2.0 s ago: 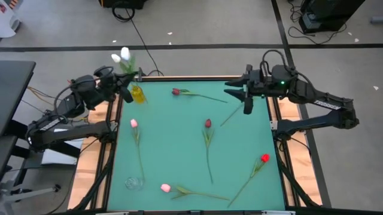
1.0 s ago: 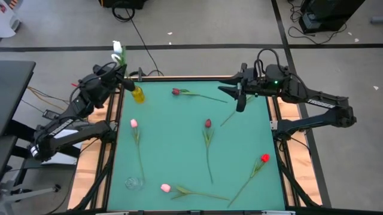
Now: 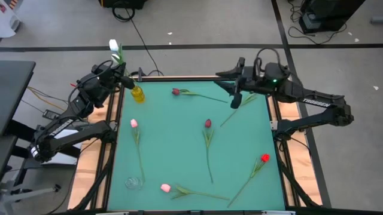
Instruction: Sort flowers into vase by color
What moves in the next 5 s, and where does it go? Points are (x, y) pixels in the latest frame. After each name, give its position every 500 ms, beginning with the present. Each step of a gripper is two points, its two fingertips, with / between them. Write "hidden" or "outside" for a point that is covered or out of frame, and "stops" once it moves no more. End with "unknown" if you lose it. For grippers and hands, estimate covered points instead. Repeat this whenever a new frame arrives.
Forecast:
robot's left gripper: (124, 63)/(125, 63) (125, 63)/(125, 64) (125, 64)/(125, 64) (125, 64)/(125, 64) (126, 66)/(126, 66) (124, 61)/(124, 61) (122, 61)/(122, 61) (124, 68)/(126, 69) (123, 77)/(130, 79) (120, 96)/(128, 98) (136, 114)/(141, 114)
robot's right gripper: (214, 81)/(215, 74) (221, 78)/(221, 72) (231, 79)/(231, 73) (227, 84)/(228, 78) stops

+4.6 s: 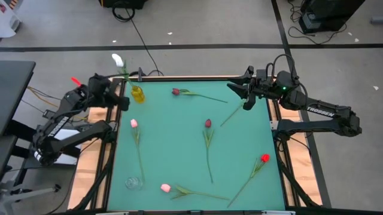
robot's left gripper: (123, 102)/(130, 104) (141, 116)/(146, 116) (164, 128)/(168, 129) (176, 136)/(179, 137) (180, 139)/(185, 139) (184, 140)/(190, 140) (203, 136)/(208, 137) (203, 131)/(208, 132) (203, 132)/(208, 133) (197, 129)/(202, 131) (168, 105)/(173, 109)
robot's right gripper: (227, 84)/(228, 78) (227, 84)/(228, 78) (227, 84)/(228, 78) (227, 84)/(228, 78) (227, 84)/(228, 78) (229, 82)/(228, 78) (229, 85)/(228, 81) (225, 95)/(226, 93) (225, 95)/(226, 93) (234, 106)/(238, 105) (218, 125)/(221, 124)

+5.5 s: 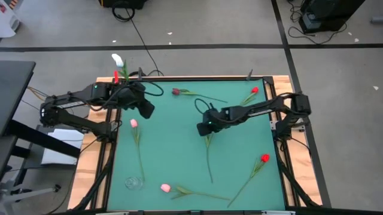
dark red tulip: (208, 147) (209, 147) (214, 143) (199, 132) (176, 96) (164, 85) (152, 74) (145, 69) (143, 67) (141, 66) (141, 65)
robot's left gripper: (143, 98)/(149, 102) (141, 97)/(147, 102) (141, 97)/(147, 101) (143, 99)/(148, 104) (127, 95)/(131, 100) (118, 93)/(122, 97) (117, 92)/(121, 97) (118, 92)/(122, 96) (117, 91)/(122, 95) (118, 91)/(122, 95) (122, 92)/(127, 97)
robot's right gripper: (204, 131)/(208, 130) (207, 131)/(210, 131) (208, 129)/(209, 129) (191, 118)/(191, 118) (168, 87)/(169, 87) (148, 65)/(149, 65) (144, 59)/(144, 59) (141, 63)/(141, 63) (141, 59)/(141, 59) (143, 54)/(143, 53) (144, 52)/(144, 52)

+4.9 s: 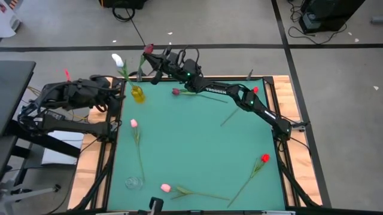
dark red tulip: (141, 64) (141, 65) (140, 70) (137, 78) (135, 75) (131, 72) (130, 70) (133, 68) (137, 67) (145, 70) (153, 73)
robot's left gripper: (121, 92)/(126, 96) (123, 92)/(128, 96) (126, 85)/(131, 91) (135, 88)/(139, 93) (136, 86)/(136, 87) (131, 81)/(131, 81) (136, 73)/(136, 73) (137, 70)/(137, 71) (141, 73)/(141, 74) (152, 76)/(152, 76) (160, 77)/(160, 78)
robot's right gripper: (144, 52)/(144, 52) (145, 52)/(145, 52) (141, 63)/(141, 63) (137, 73)/(137, 72) (144, 73)/(142, 70) (162, 53)/(160, 49) (194, 52)/(195, 48) (222, 57)/(223, 53) (232, 70)/(233, 66) (233, 74)/(234, 70) (231, 75)/(232, 71)

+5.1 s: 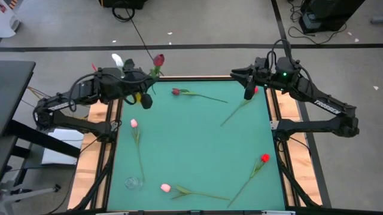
dark red tulip: (154, 73) (141, 72) (140, 73) (141, 71) (137, 67) (133, 63) (132, 60) (132, 67) (139, 78) (141, 82) (141, 82)
robot's left gripper: (158, 77)/(158, 77) (143, 72)/(143, 72) (146, 78)/(146, 78) (145, 77)/(145, 77) (139, 67)/(139, 67) (134, 65)/(134, 65) (134, 65)/(134, 65) (135, 73)/(135, 73) (134, 76)/(140, 78) (128, 82)/(136, 86) (131, 96)/(137, 102)
robot's right gripper: (230, 75)/(231, 71) (230, 87)/(229, 83) (234, 94)/(232, 90) stops

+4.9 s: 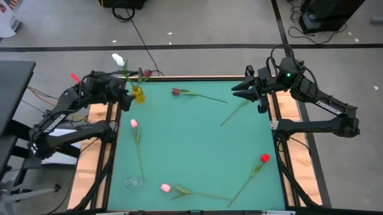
dark red tulip: (196, 95) (196, 95) (196, 95) (196, 95) (196, 95) (196, 95) (196, 91) (190, 74) (181, 62) (175, 72) (169, 83)
robot's left gripper: (128, 92)/(135, 97) (152, 100)/(154, 105) (158, 107)/(161, 110) (157, 105)/(161, 108) (158, 105)/(162, 107) (160, 110)/(165, 112) (160, 112)/(165, 114) (162, 104)/(166, 108) (166, 85)/(168, 92) (167, 87)/(167, 95) (170, 85)/(170, 91)
robot's right gripper: (233, 94)/(232, 90) (233, 94)/(232, 90) (232, 64)/(232, 60) (203, 76)/(205, 74) (200, 94)/(202, 92) (202, 100)/(203, 97) (204, 97)/(204, 97) (196, 78)/(196, 78) (186, 78)/(186, 78) (177, 96)/(177, 96) (175, 97)/(175, 97)

